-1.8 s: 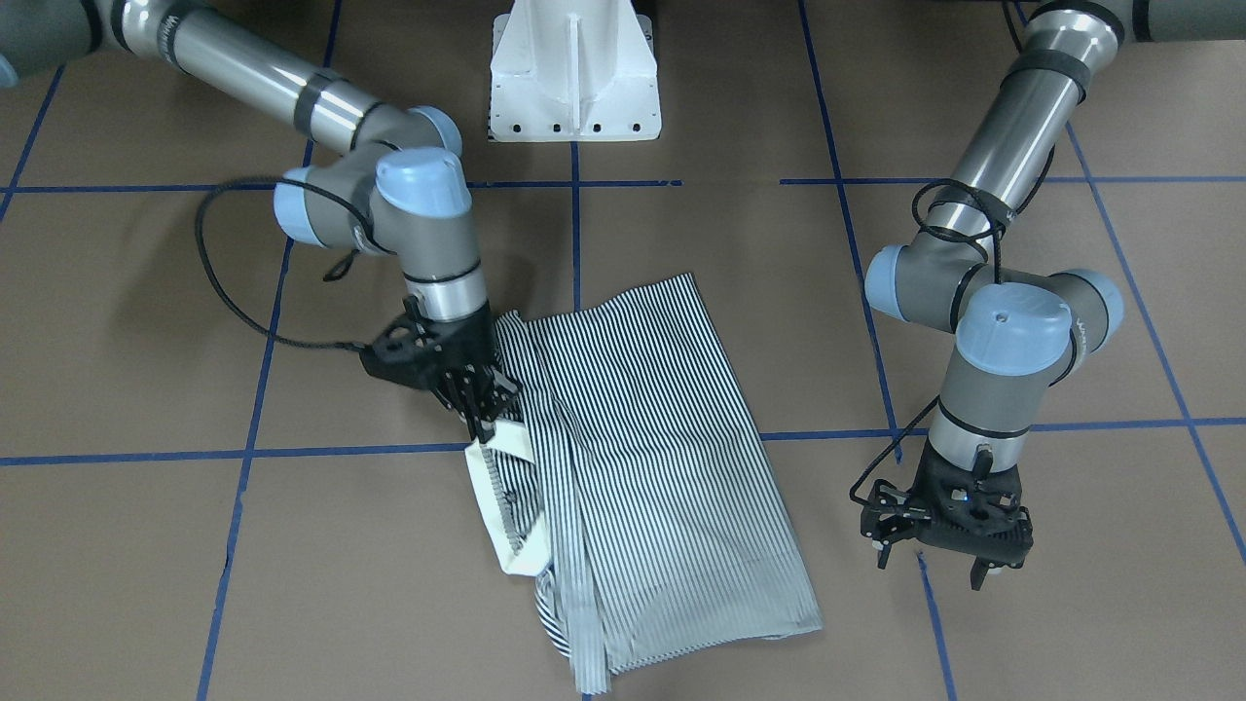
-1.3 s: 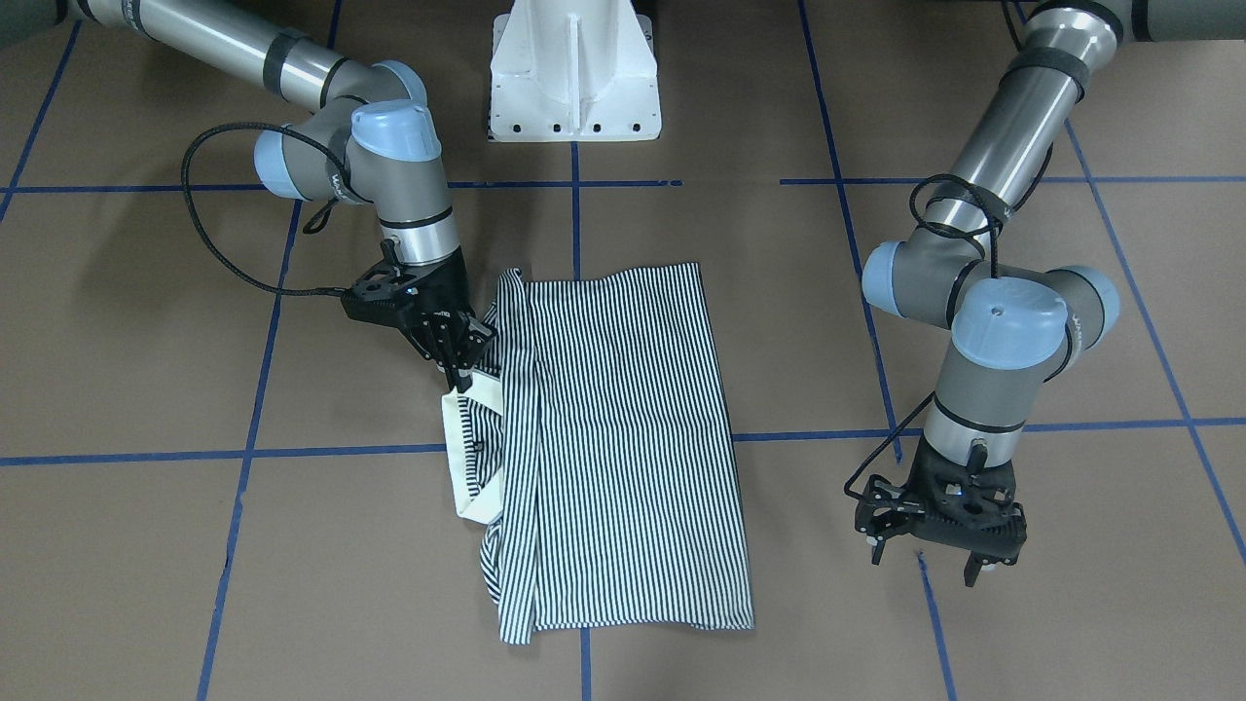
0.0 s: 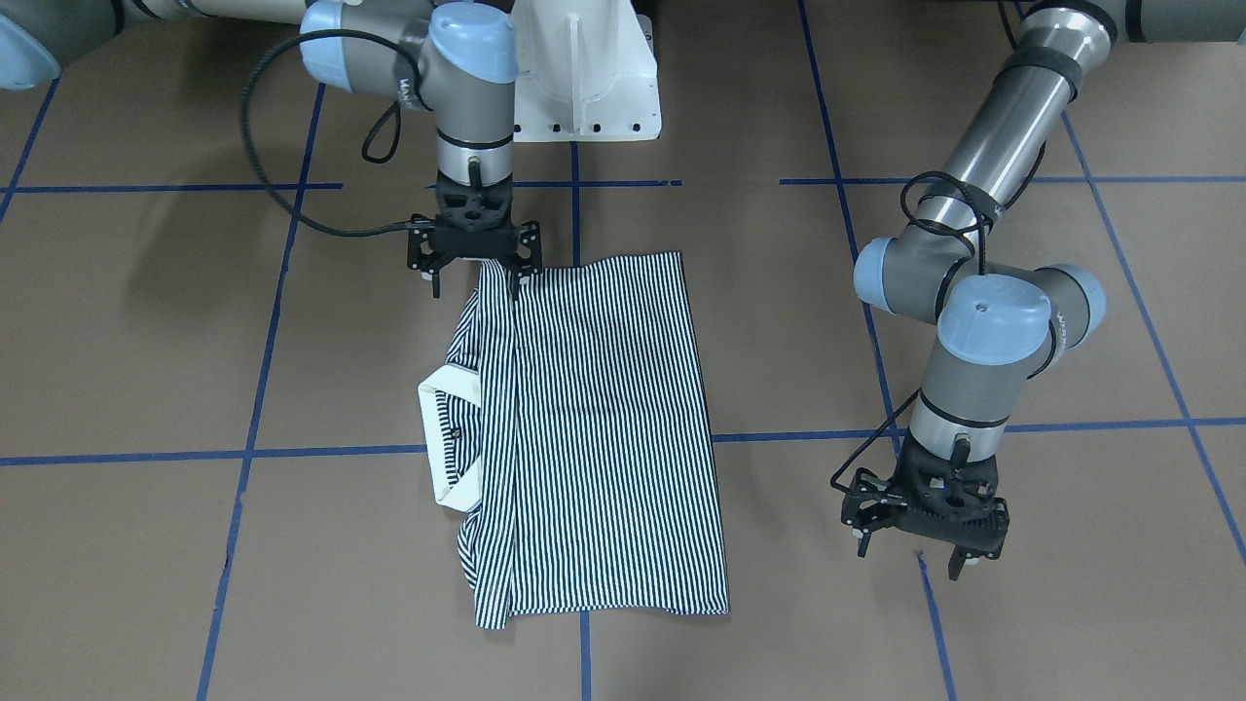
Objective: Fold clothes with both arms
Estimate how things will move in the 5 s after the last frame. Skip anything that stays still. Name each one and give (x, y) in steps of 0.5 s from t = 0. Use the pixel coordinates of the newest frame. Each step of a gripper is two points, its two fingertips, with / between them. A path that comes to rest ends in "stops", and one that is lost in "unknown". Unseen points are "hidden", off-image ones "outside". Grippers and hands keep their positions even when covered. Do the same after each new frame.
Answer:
robot's left gripper: (947, 578)/(863, 556) (931, 570)/(848, 549) (926, 566)/(843, 545) (925, 566)/(843, 545) (923, 565)/(841, 544) (924, 563)/(842, 543) (919, 556)/(838, 535) (889, 502)/(810, 477) (818, 425)/(745, 411) (746, 296)/(689, 296) (693, 257)/(656, 262)
robot's right gripper: (515, 288)/(445, 289) (511, 270)/(462, 277) (512, 270)/(481, 276) (503, 278)/(489, 280) (476, 284)/(475, 284) (435, 274)/(431, 274) (450, 269)/(400, 271) (457, 283)/(379, 288) (464, 294)/(394, 293) (444, 307)/(385, 301) (445, 307)/(381, 299)

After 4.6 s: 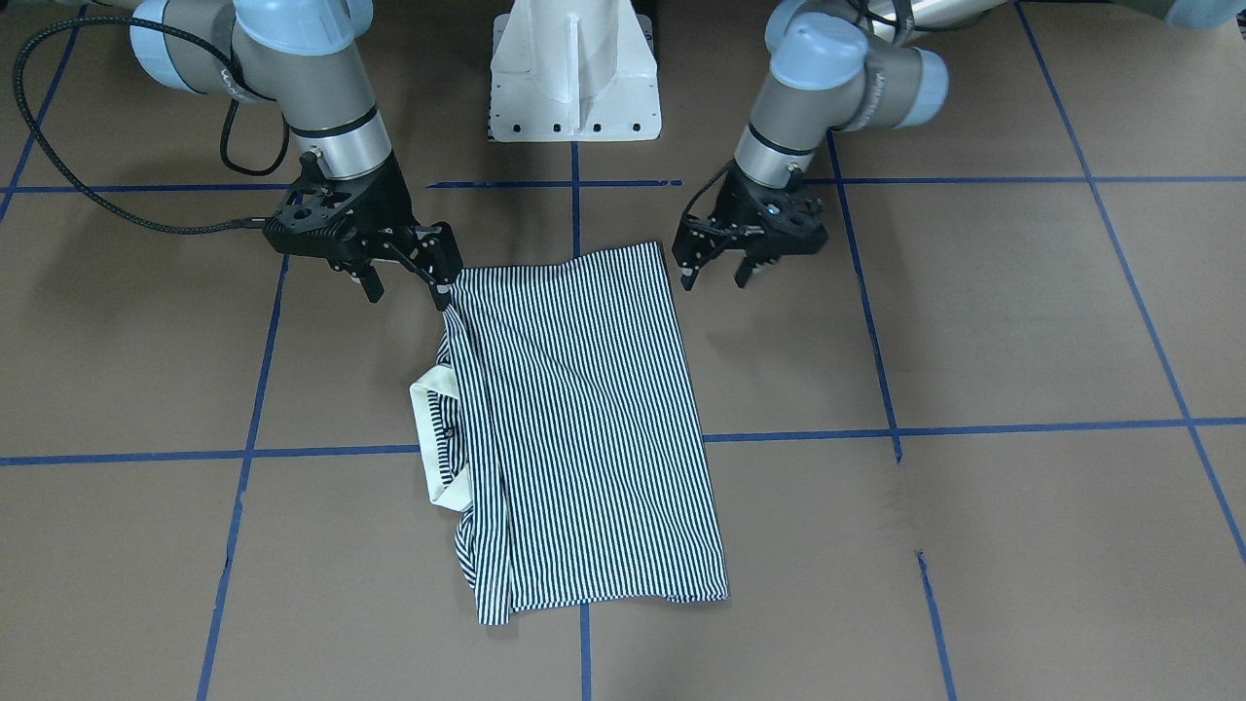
robot's left gripper: (736, 289)/(686, 290) (690, 256)/(654, 261) (683, 257)/(646, 262) (676, 259)/(642, 264) (664, 255)/(636, 259) (662, 257)/(639, 260) (657, 258)/(641, 260) (642, 256)/(641, 256) stops
robot's right gripper: (444, 307)/(384, 300) (445, 307)/(381, 299) (442, 309)/(377, 302) (441, 311)/(376, 303) (438, 312)/(374, 303) (438, 312)/(373, 304) (437, 312)/(373, 304) (473, 299)/(412, 289) (494, 304)/(448, 289) (496, 308)/(463, 292) (490, 303)/(458, 285)

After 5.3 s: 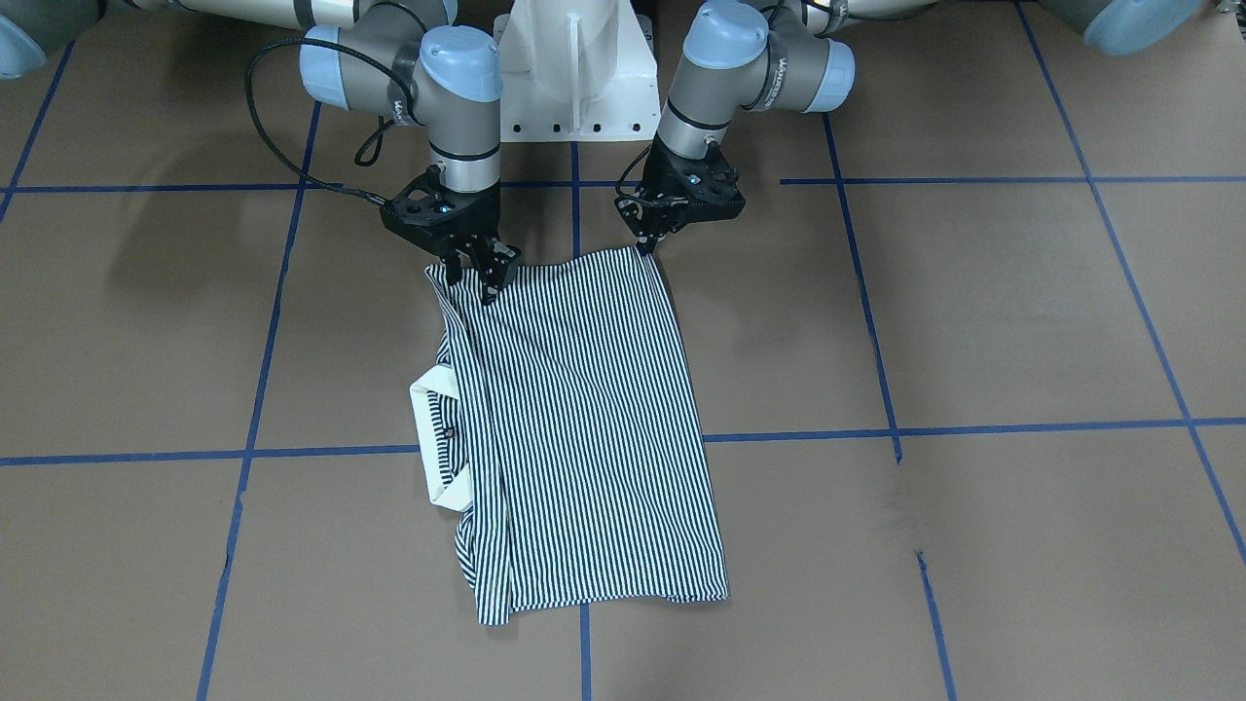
striped shirt with white collar: (578, 432) (578, 432) (578, 432) (578, 432) (578, 432) (578, 432) (579, 428) (579, 424) (580, 420) (583, 349) (589, 295)
robot's left gripper: (641, 255)/(640, 255) (642, 255)/(641, 255) (641, 255)/(640, 255) (641, 254)/(640, 255) (641, 254)/(640, 255) (641, 254)/(640, 255) (641, 254)/(640, 255) (640, 254)/(639, 254) (638, 236)/(636, 236) (661, 125)/(659, 124) (680, 127)/(679, 127)
robot's right gripper: (489, 301)/(457, 283) (490, 299)/(459, 282) (481, 297)/(469, 290) (475, 294)/(475, 294) (486, 301)/(459, 288) (487, 303)/(456, 288) (483, 303)/(458, 291) (473, 299)/(471, 298) (481, 289)/(478, 287) (481, 193)/(478, 192) (495, 172)/(492, 171)

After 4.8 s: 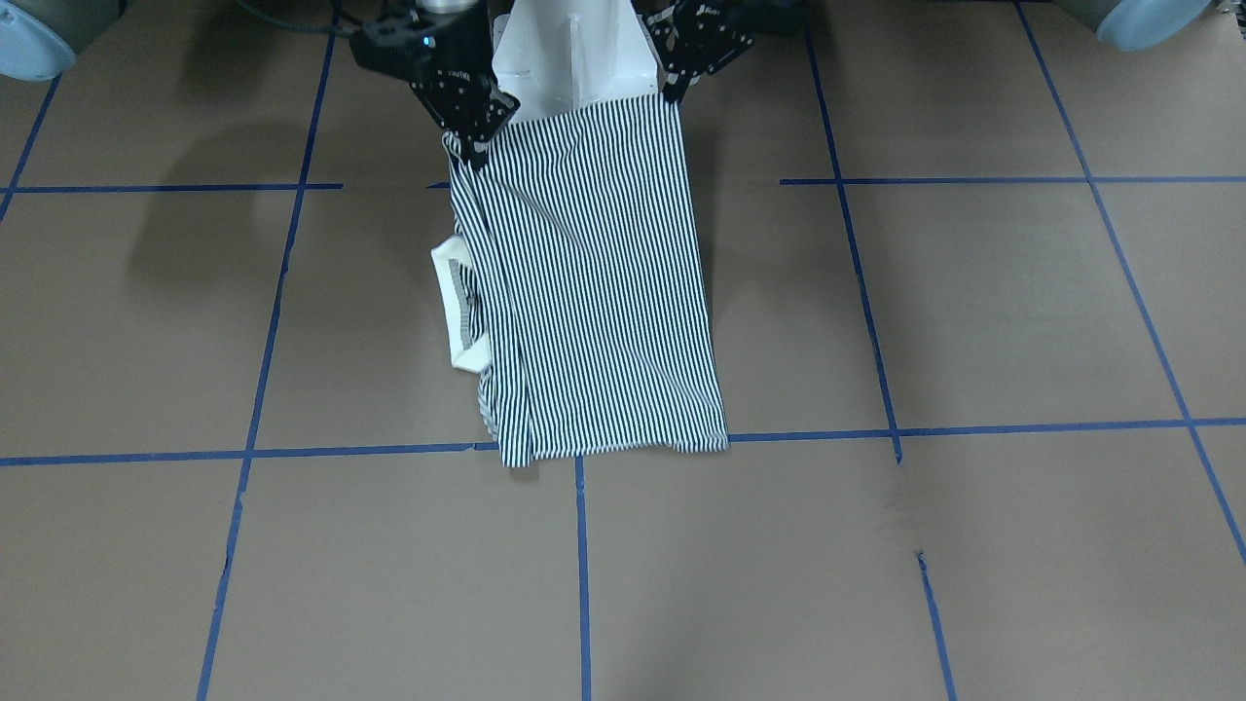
striped shirt with white collar: (586, 286) (594, 313) (602, 339) (602, 340) (602, 340) (602, 341) (602, 341) (602, 341) (602, 343) (602, 348) (602, 353)
robot's left gripper: (678, 100)/(677, 100) (697, 201)/(695, 201) (717, 294)/(716, 295) (721, 360)/(719, 360) (724, 364)/(722, 364) (759, 353)/(702, 350) (769, 351)/(698, 345) (843, 346)/(770, 336) (890, 339)/(815, 328) stops
robot's right gripper: (485, 156)/(482, 155) (517, 236)/(514, 235) (540, 355)/(537, 354) (532, 385)/(529, 384) (531, 387)/(527, 386) (578, 376)/(533, 363) (629, 312)/(562, 310) (629, 307)/(564, 307) (624, 328)/(558, 328) (639, 396)/(570, 393) (624, 463)/(549, 456)

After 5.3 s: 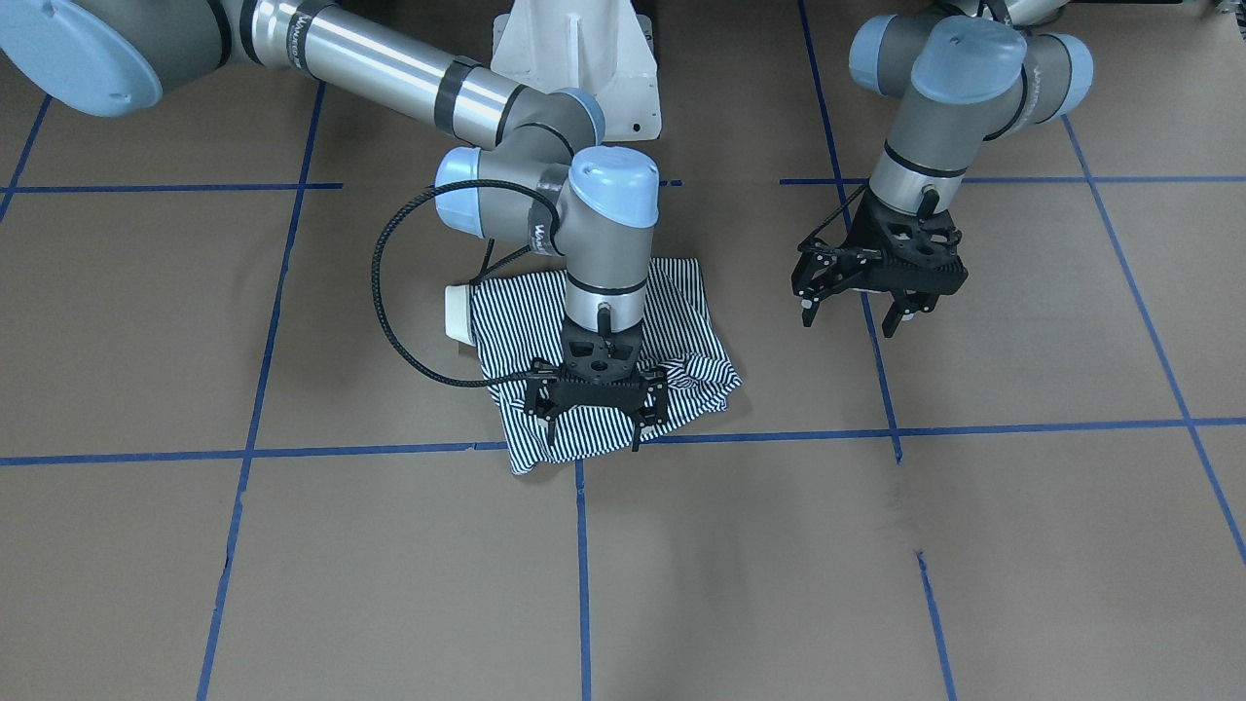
robot's left gripper: (882, 336)/(807, 326) (876, 335)/(803, 325) (874, 335)/(801, 326) (874, 335)/(801, 326) (875, 335)/(802, 327) (875, 336)/(802, 328) (876, 337)/(802, 329) (862, 341)/(789, 334) (795, 364)/(726, 367) (741, 396)/(672, 387) (720, 402)/(658, 391)
robot's right gripper: (632, 448)/(556, 443) (592, 433)/(522, 429) (560, 437)/(524, 434) (562, 410)/(527, 407) (556, 400)/(523, 397) (538, 405)/(535, 405) (514, 429)/(513, 429) (528, 437)/(492, 432) (555, 416)/(475, 414) (545, 411)/(464, 410) (539, 412)/(459, 410)

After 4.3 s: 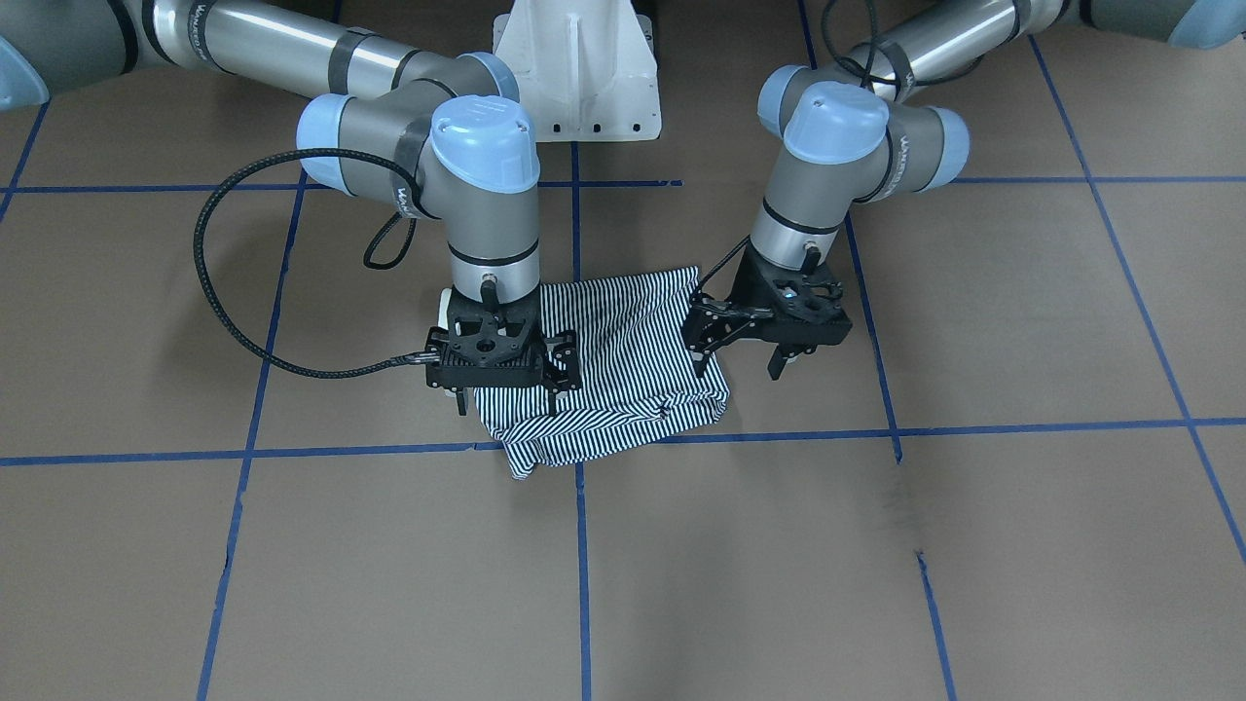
striped shirt with white collar: (596, 364) (596, 364) (596, 364) (596, 364) (596, 364) (606, 368) (619, 374) (634, 382) stops
robot's left gripper: (767, 380)/(697, 377) (727, 402)/(659, 391) (721, 404)/(663, 395) (724, 407)/(670, 400) (727, 416)/(685, 412) (718, 418)/(707, 417) (735, 425)/(735, 425) (769, 450)/(768, 450) (817, 413)/(768, 405) (1029, 334)/(950, 314) outside/(1211, 267)
robot's right gripper: (550, 412)/(470, 411) (541, 411)/(461, 410) (536, 412)/(456, 411) (530, 413)/(450, 411) (528, 413)/(448, 411) (526, 413)/(447, 411) (522, 416)/(443, 414) (519, 417)/(440, 416) (483, 415)/(403, 419) (231, 373)/(140, 390) (1, 313)/outside

